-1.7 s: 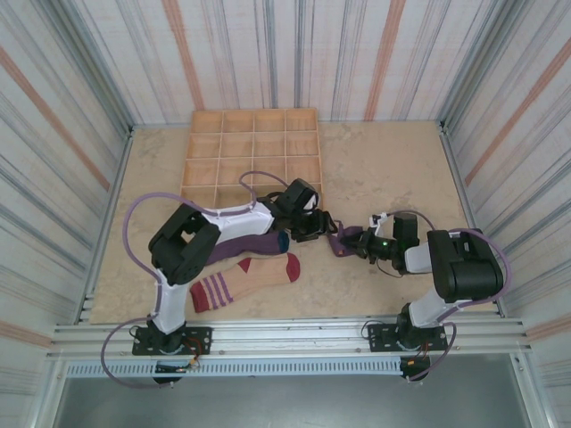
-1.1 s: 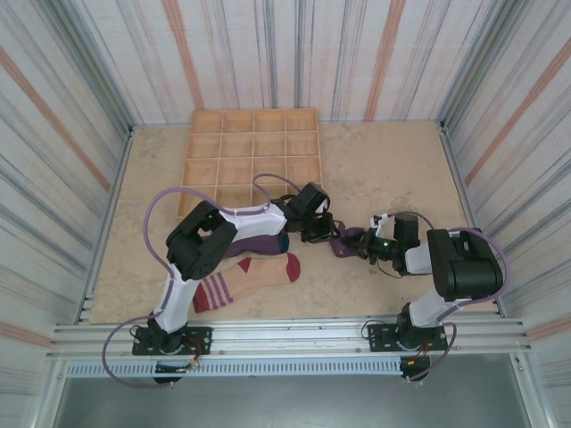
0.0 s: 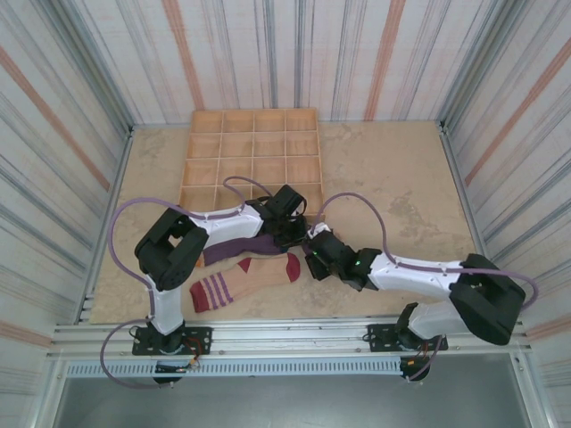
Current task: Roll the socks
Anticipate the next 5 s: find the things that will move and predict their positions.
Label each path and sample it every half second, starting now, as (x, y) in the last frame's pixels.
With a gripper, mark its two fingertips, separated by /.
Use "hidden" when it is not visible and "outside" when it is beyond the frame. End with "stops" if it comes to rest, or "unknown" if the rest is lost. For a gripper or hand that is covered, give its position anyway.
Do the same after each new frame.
rolled purple sock: (317, 241) (318, 239) (322, 237) (326, 238) (329, 240) (334, 241) (327, 239) hidden hidden (327, 235) (329, 237)
robot's left gripper: (304, 242)/(309, 241) (303, 241)/(307, 240) (298, 240)/(313, 234) (299, 237)/(315, 230) (308, 242)/(324, 237) (320, 239)/(330, 236) (320, 234)/(322, 233) (310, 239)/(311, 238) (306, 238)/(308, 238) (299, 235)/(314, 230) (308, 241)/(323, 236)
robot's right gripper: (308, 259)/(325, 250) (309, 252)/(318, 247) (316, 247)/(319, 246) (323, 247)/(325, 248) (331, 249)/(332, 251) (335, 249)/(337, 251) (328, 240)/(344, 243) (312, 253)/(332, 245) (313, 245)/(320, 242) (327, 241)/(330, 241) (333, 244)/(335, 246)

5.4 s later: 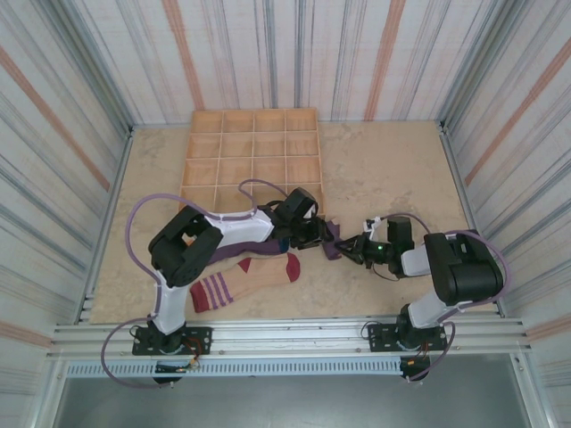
rolled purple sock: (331, 240) (333, 239) (335, 239) (334, 238) (335, 236) (330, 223) (312, 203) (297, 197) stops
robot's left gripper: (319, 244)/(332, 239) (329, 239)/(332, 239) (328, 239)/(331, 239) (328, 238)/(331, 238) (321, 241)/(336, 239) (306, 214)/(324, 211) (262, 231)/(282, 226) (240, 242)/(258, 235) (240, 245)/(257, 238) (242, 252)/(259, 245) (251, 265)/(268, 261)
robot's right gripper: (336, 245)/(337, 247) (339, 242)/(342, 248) (338, 232)/(353, 245) (332, 239)/(342, 246) (338, 243)/(339, 244) (337, 225)/(339, 226) (312, 202)/(314, 204) (299, 202)/(301, 203) (298, 206)/(300, 207) (297, 204)/(304, 210) (292, 192)/(314, 203)

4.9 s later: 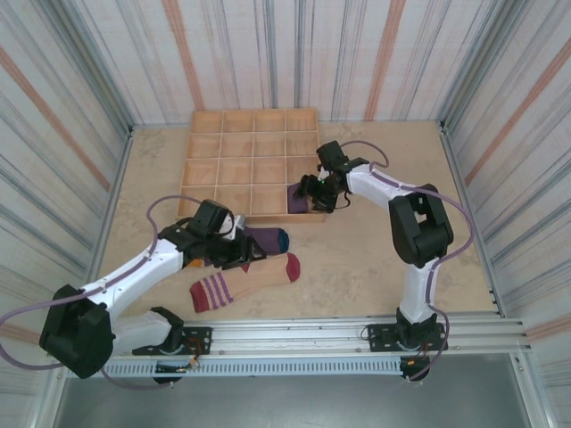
beige and red striped sock: (244, 280) (244, 280) (271, 267) (297, 254) (324, 241) (326, 239) (327, 238) (329, 236) (333, 234) stops
robot's left gripper: (249, 262)/(265, 257) (261, 276)/(278, 274) (300, 267)/(317, 267) (341, 238)/(357, 234) (323, 226)/(344, 220) (269, 243)/(289, 234) (256, 252)/(275, 242) (257, 251)/(275, 241) (260, 254)/(278, 244) (273, 261)/(291, 254) (280, 257)/(296, 251)
robot's right gripper: (294, 198)/(312, 208) (298, 202)/(324, 212) (322, 219)/(349, 229) (351, 234)/(377, 249) (328, 254)/(356, 254) (288, 272)/(309, 256) (289, 277)/(303, 263) (297, 269)/(299, 267) (307, 258)/(307, 258) (312, 250)/(313, 250) (305, 252)/(306, 252)

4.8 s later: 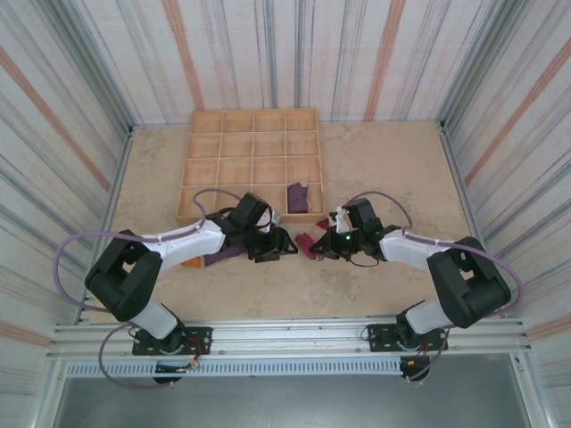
robot's left gripper: (280, 257)/(296, 252) (279, 259)/(297, 250) (288, 265)/(304, 257) (296, 264)/(302, 260) (300, 260)/(304, 258) (301, 260)/(306, 257) (298, 260)/(307, 255) (290, 255)/(300, 251) (294, 251)/(302, 249) (301, 247)/(301, 246) (297, 251)/(298, 250)
robot's right gripper: (310, 250)/(311, 250) (300, 261)/(300, 261) (300, 267)/(300, 267) (300, 269)/(300, 269) (298, 264)/(309, 264) (301, 271)/(311, 268) (312, 263)/(312, 263) (314, 261)/(314, 261) (312, 259)/(312, 259) (313, 256)/(316, 258) (306, 267)/(321, 261)

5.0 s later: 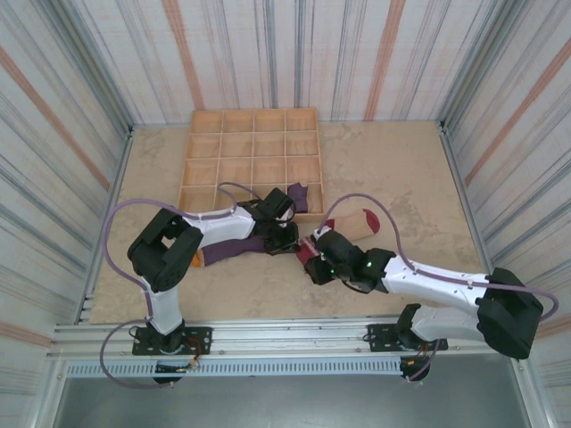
beige and red striped sock: (338, 235) (337, 236) (339, 236) (343, 235) (346, 234) (349, 235) (351, 235) (351, 235) (350, 235) (344, 241) (341, 241)
robot's left gripper: (297, 251)/(299, 250) (298, 253)/(299, 253) (296, 253)/(297, 253) (284, 246)/(301, 240) (281, 251)/(297, 245) (291, 251)/(305, 245) (301, 248)/(314, 243) (310, 243)/(319, 241) (312, 241)/(313, 241) (305, 248)/(306, 248) (302, 249)/(303, 248)
robot's right gripper: (306, 267)/(321, 261) (296, 270)/(308, 260) (304, 262)/(305, 260) (312, 256)/(313, 256) (314, 253)/(315, 253) (320, 251)/(321, 252) (324, 250)/(324, 251) (324, 250)/(324, 251) (321, 246)/(330, 250) (315, 260)/(332, 252) (300, 269)/(313, 258)

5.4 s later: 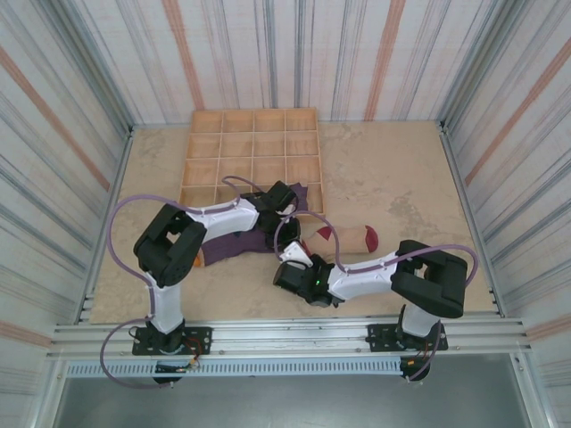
robot's left gripper: (298, 249)/(301, 248) (285, 238)/(301, 232) (289, 239)/(304, 234) (297, 247)/(312, 242) (307, 244)/(320, 240) (311, 241)/(314, 240) (300, 245)/(302, 244) (299, 246)/(302, 245) (297, 244)/(302, 242) (289, 238)/(305, 231) (287, 240)/(303, 234)
robot's right gripper: (308, 262)/(310, 260) (313, 256)/(316, 255) (319, 252)/(320, 252) (322, 254)/(323, 255) (322, 253)/(323, 254) (324, 249)/(332, 255) (304, 255)/(321, 248) (301, 265)/(314, 254) (304, 255)/(305, 255) (312, 253)/(313, 253) (317, 253)/(317, 253)

